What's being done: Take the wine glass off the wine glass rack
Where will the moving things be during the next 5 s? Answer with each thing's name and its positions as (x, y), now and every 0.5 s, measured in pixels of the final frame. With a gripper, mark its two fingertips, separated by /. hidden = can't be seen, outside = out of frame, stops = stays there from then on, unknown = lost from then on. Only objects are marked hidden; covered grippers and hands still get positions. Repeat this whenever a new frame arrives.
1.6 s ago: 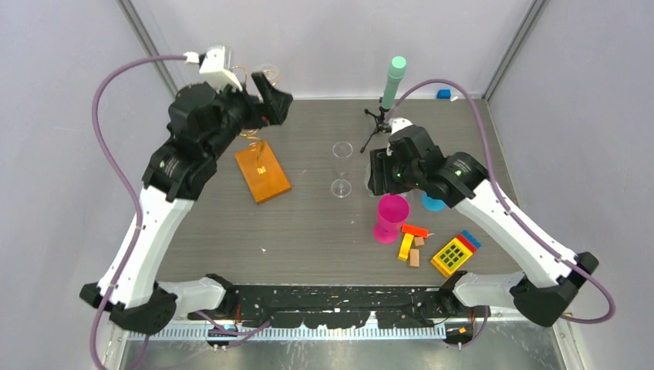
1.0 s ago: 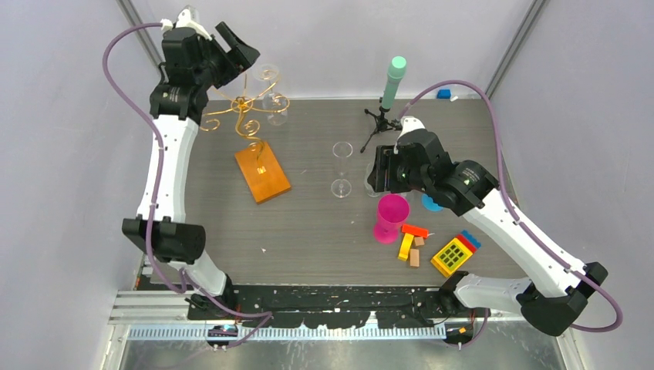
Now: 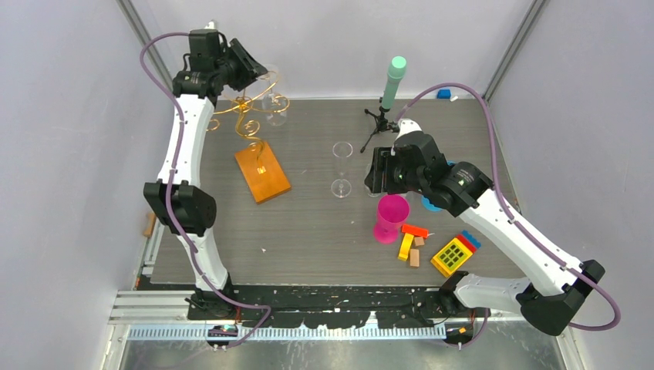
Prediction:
clear wine glass: (274, 99) (273, 94) (272, 89) (272, 85) (275, 88) (278, 91) (271, 88) (259, 84) (272, 64) (303, 68) (332, 110)
robot's left gripper: (257, 77)/(265, 70) (261, 66)/(261, 65) (262, 66)/(262, 65) (262, 56)/(263, 55) (266, 59)/(266, 58) (270, 64)/(270, 63) (264, 64)/(265, 63) (248, 59)/(248, 58) (252, 41)/(252, 40) (291, 43)/(290, 43) (323, 90)/(323, 89)
robot's right gripper: (367, 181)/(385, 180) (367, 182)/(384, 180) (367, 183)/(384, 182) (367, 182)/(385, 181) (367, 182)/(384, 180) (366, 182)/(383, 181) (366, 182)/(383, 182) (365, 182)/(383, 181) (365, 181)/(384, 180) (363, 178)/(389, 175) (347, 149)/(367, 139)

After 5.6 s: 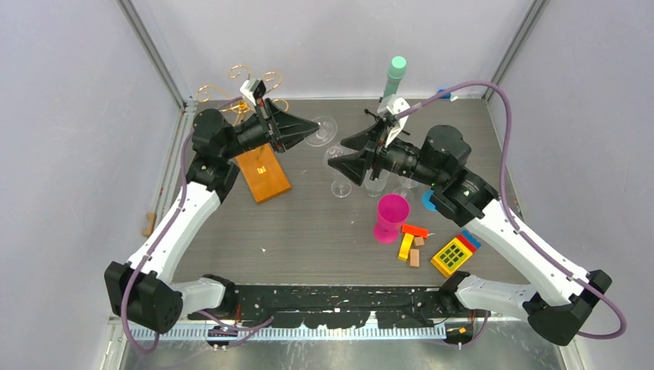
clear wine glass: (331, 148) (331, 166) (336, 162) (340, 142) (332, 141) (322, 140) (318, 137) (315, 134) (314, 133) (312, 135) (292, 117)
robot's left gripper: (318, 125)/(318, 125) (317, 136)/(317, 135) (305, 152)/(306, 136) (292, 169)/(293, 157) (288, 160)/(287, 154) (291, 161)/(287, 152) (290, 162)/(285, 150) (295, 147)/(290, 140) (293, 143)/(292, 143) (292, 145)/(291, 144) (277, 131)/(278, 131)
robot's right gripper: (329, 160)/(341, 141) (319, 157)/(320, 154) (322, 144)/(323, 143) (349, 115)/(350, 115) (339, 117)/(339, 117) (330, 116)/(330, 117) (326, 112)/(327, 113) (324, 110)/(324, 111) (324, 109)/(324, 110) (321, 114)/(320, 118) (330, 119)/(332, 126)

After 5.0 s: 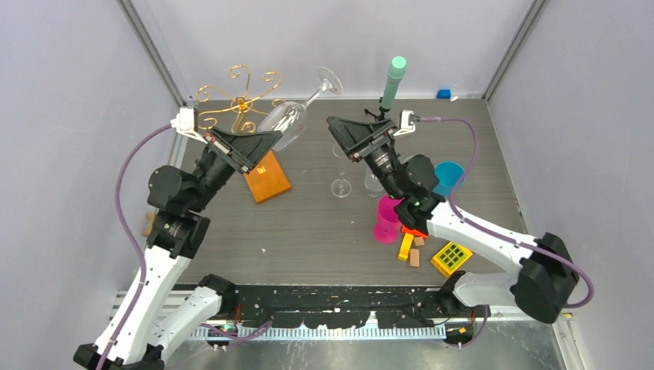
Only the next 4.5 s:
clear wine glass: (293, 114) (283, 144) (277, 184) (294, 193) (317, 200) (339, 208) (346, 208) stops
robot's left gripper: (278, 131)/(278, 131) (274, 156)/(275, 156) (270, 188)/(271, 188) (288, 205)/(289, 205) (310, 203)/(311, 203) (347, 215)/(348, 216) (349, 211)/(356, 216) (344, 187)/(364, 201) (273, 172)/(307, 191) (176, 186)/(210, 197)
robot's right gripper: (329, 119)/(330, 125) (354, 138)/(364, 142) (364, 151)/(383, 153) (366, 149)/(387, 150) (387, 153)/(409, 155) (405, 161)/(425, 164) (410, 164)/(430, 167) (412, 167)/(432, 170) (436, 152)/(464, 161) (519, 158)/(552, 176)

